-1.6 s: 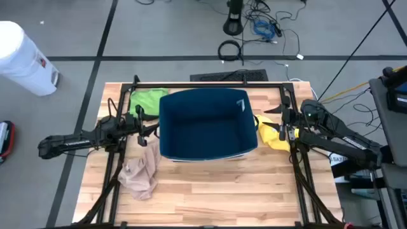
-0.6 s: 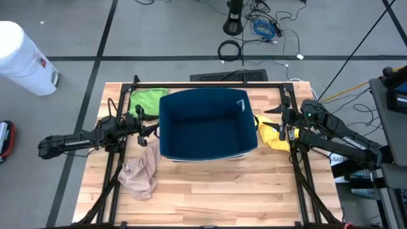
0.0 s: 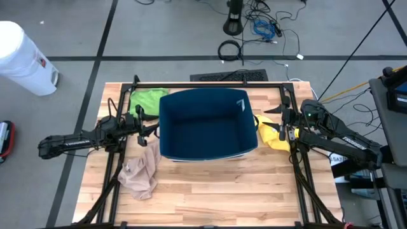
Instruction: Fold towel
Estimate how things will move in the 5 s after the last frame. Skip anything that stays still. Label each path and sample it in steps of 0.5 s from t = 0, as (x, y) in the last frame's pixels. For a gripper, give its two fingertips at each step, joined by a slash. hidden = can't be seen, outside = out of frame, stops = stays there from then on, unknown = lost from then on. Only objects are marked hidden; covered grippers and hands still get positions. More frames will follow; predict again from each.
robot's right gripper: (262, 122)/(263, 113) (262, 122)/(263, 113) (262, 122)/(263, 113) (262, 122)/(263, 113) (262, 122)/(263, 113) (261, 119)/(263, 110) (270, 102)/(272, 92) (341, 91)/(345, 75) (271, 103)/(271, 92) (272, 125)/(269, 115) (282, 128)/(276, 116)

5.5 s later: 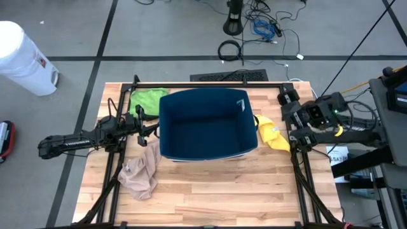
robot's left gripper: (161, 117)/(161, 125) (161, 117)/(161, 125) (161, 117)/(161, 125) (161, 117)/(161, 125) (160, 116)/(160, 123) (152, 118)/(150, 126) (159, 131)/(156, 141) (182, 154)/(178, 164) (179, 172)/(174, 182) (190, 188)/(185, 198) (194, 165)/(192, 175)
robot's right gripper: (288, 134)/(281, 121) (269, 145)/(260, 133) (267, 163)/(257, 154) (271, 175)/(261, 167) (272, 175)/(265, 167) (269, 161)/(267, 151) (261, 157)/(262, 148) (254, 140)/(258, 132) (254, 138)/(258, 131) (253, 138)/(257, 130) (252, 133)/(257, 125)

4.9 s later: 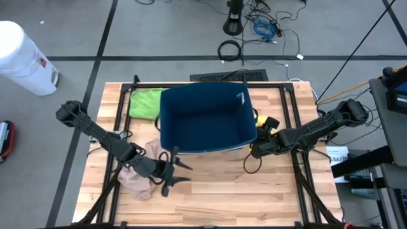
yellow towel: (272, 134) (272, 134) (272, 134) (272, 134) (270, 133) (263, 148) (255, 161) (247, 169) (242, 177) (241, 179) (238, 180)
robot's left gripper: (194, 169)/(191, 179) (197, 160)/(196, 169) (191, 180)/(188, 191) (195, 186)/(192, 195) (194, 192)/(191, 202) (195, 191)/(192, 201) (208, 189)/(206, 198) (220, 183)/(219, 192) (229, 180)/(228, 189) (231, 176)/(230, 185) (232, 182)/(232, 183)
robot's right gripper: (252, 134)/(257, 127) (253, 128)/(258, 121) (258, 137)/(262, 129) (264, 140)/(269, 134) (267, 142)/(271, 136) (259, 148)/(259, 148) (252, 161)/(252, 161) (249, 174)/(249, 174) (242, 184)/(242, 184) (238, 187)/(238, 187) (239, 187)/(238, 186)

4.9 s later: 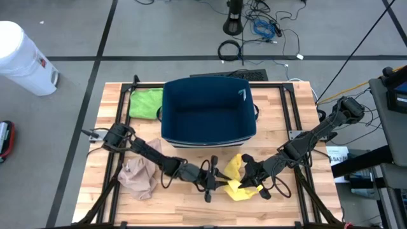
yellow towel: (240, 181) (233, 178) (229, 175) (229, 175) (229, 175) (228, 174) (229, 176) (231, 177) (230, 177) (227, 176) (226, 175)
robot's left gripper: (232, 180)/(231, 184) (228, 182)/(228, 182) (225, 179)/(225, 179) (225, 178)/(225, 178) (225, 178)/(225, 178) (222, 182)/(222, 183) (217, 190)/(216, 194) (223, 186)/(223, 190) (231, 174)/(230, 178) (231, 177)/(230, 181) (228, 181)/(226, 184)
robot's right gripper: (238, 187)/(238, 187) (247, 188)/(245, 181) (250, 187)/(249, 179) (244, 186)/(243, 179) (242, 185)/(242, 180) (244, 182)/(244, 182) (248, 176)/(248, 176) (250, 176)/(250, 176) (249, 177)/(249, 177) (238, 174)/(238, 174) (235, 172)/(235, 172)

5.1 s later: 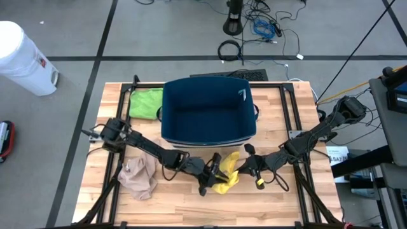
yellow towel: (226, 174) (226, 175) (226, 175) (225, 176) (227, 177) (230, 174) (225, 172) (223, 167) (221, 164) (222, 170) (215, 173)
robot's left gripper: (228, 179)/(227, 183) (230, 175)/(227, 181) (229, 178)/(226, 183) (225, 183)/(225, 184) (222, 177)/(222, 178) (212, 170)/(212, 170) (199, 165)/(199, 165) (196, 157)/(196, 157) (192, 159)/(192, 159) (195, 166)/(195, 166) (199, 165)/(199, 165)
robot's right gripper: (235, 172)/(235, 172) (236, 174)/(236, 174) (234, 172)/(234, 172) (230, 173)/(230, 173) (240, 182)/(240, 182) (248, 182)/(248, 182) (253, 166)/(253, 166) (251, 165)/(251, 165) (250, 159)/(250, 159) (254, 171)/(252, 164) (253, 179)/(250, 169)

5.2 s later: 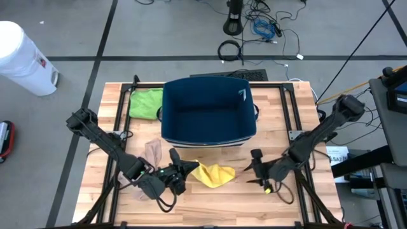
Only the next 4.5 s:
yellow towel: (212, 174) (212, 174) (212, 174) (212, 174) (212, 174) (215, 173) (221, 170) (222, 170) (221, 182) (219, 186)
robot's left gripper: (199, 164)/(199, 164) (200, 162)/(200, 162) (200, 161)/(200, 161) (201, 161)/(201, 161) (201, 161)/(201, 161) (202, 162)/(202, 162) (200, 160)/(200, 160) (200, 158)/(200, 158) (199, 187)/(199, 187) (197, 198)/(197, 198)
robot's right gripper: (246, 181)/(243, 171) (229, 189)/(226, 179) (220, 185)/(218, 177) (220, 181)/(220, 180) (220, 180)/(220, 180) (226, 179)/(226, 179) (246, 163)/(246, 163) (255, 164)/(255, 164) (252, 198)/(252, 198) (248, 206)/(248, 206)

